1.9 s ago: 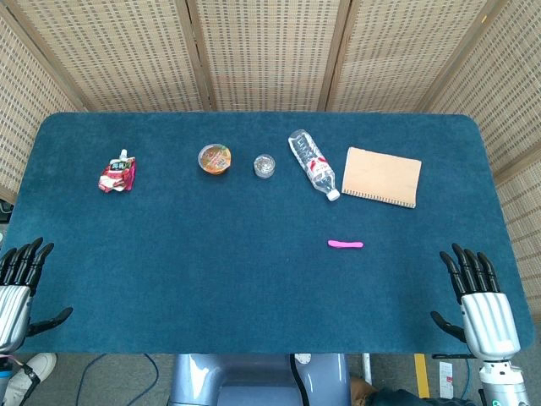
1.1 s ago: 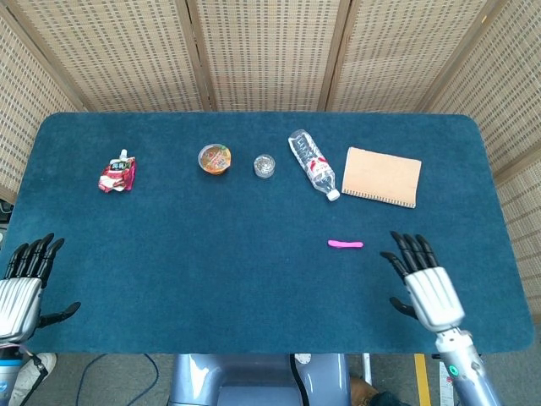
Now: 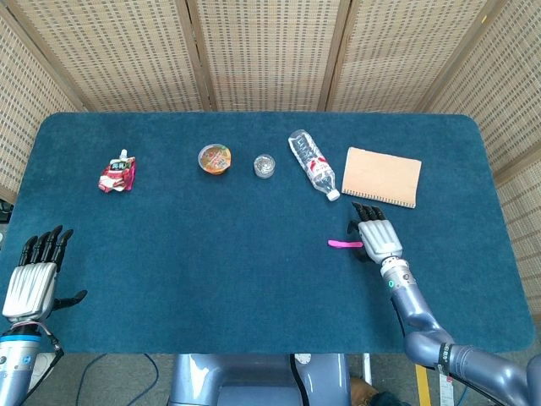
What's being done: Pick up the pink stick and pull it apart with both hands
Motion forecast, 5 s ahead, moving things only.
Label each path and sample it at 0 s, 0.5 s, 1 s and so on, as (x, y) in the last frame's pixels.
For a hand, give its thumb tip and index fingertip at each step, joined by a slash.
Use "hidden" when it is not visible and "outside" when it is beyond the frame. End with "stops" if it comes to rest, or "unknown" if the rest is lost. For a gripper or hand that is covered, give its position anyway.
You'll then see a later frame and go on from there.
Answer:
pink putty stick: (345, 244) (345, 244) (344, 245) (342, 246) (333, 249) (313, 249) (279, 244) (253, 245) stops
left robot hand: (86, 291)/(73, 230) (87, 292)/(73, 231) (89, 294)/(76, 232) (89, 294)/(78, 233) (90, 292)/(80, 231) (108, 276)/(110, 217) (160, 257)/(173, 216) (217, 250)/(233, 224) (232, 254)/(248, 232) (233, 255)/(247, 234) (238, 253)/(251, 235)
right robot hand: (354, 252)/(348, 233) (353, 250)/(348, 236) (350, 249)/(346, 239) (349, 249)/(345, 239) (340, 251)/(335, 242) (320, 252)/(315, 243) (286, 247)/(282, 239) (259, 248)/(256, 241) (255, 248)/(251, 241) (256, 247)/(254, 240) (258, 247)/(256, 239)

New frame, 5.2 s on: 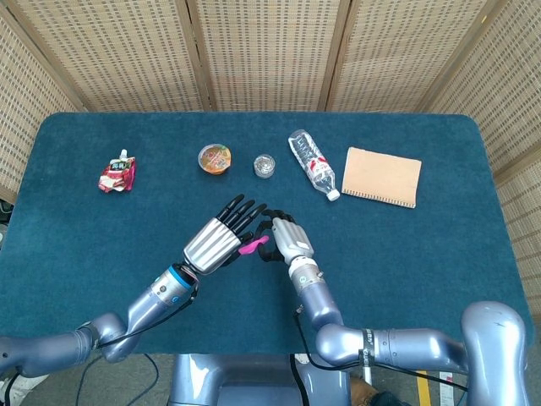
pink putty stick: (253, 246) (256, 246) (258, 247) (261, 248) (262, 248) (262, 248) (261, 248) (260, 247) (260, 245) (256, 239) (239, 225)
left robot hand: (240, 252)/(253, 236) (245, 255)/(255, 240) (249, 256)/(260, 242) (254, 258)/(264, 243) (257, 258)/(267, 245) (257, 258)/(267, 245) (255, 255)/(265, 244) (254, 253)/(263, 241) (253, 250)/(261, 237) (241, 241)/(249, 226) (218, 226)/(225, 211)
right robot hand: (259, 247)/(256, 239) (261, 247)/(259, 238) (263, 247)/(260, 238) (263, 247)/(261, 238) (264, 248)/(262, 238) (265, 248)/(262, 238) (265, 248)/(262, 239) (265, 248)/(263, 239) (266, 247)/(264, 239) (272, 244)/(270, 236) (281, 241)/(279, 233)

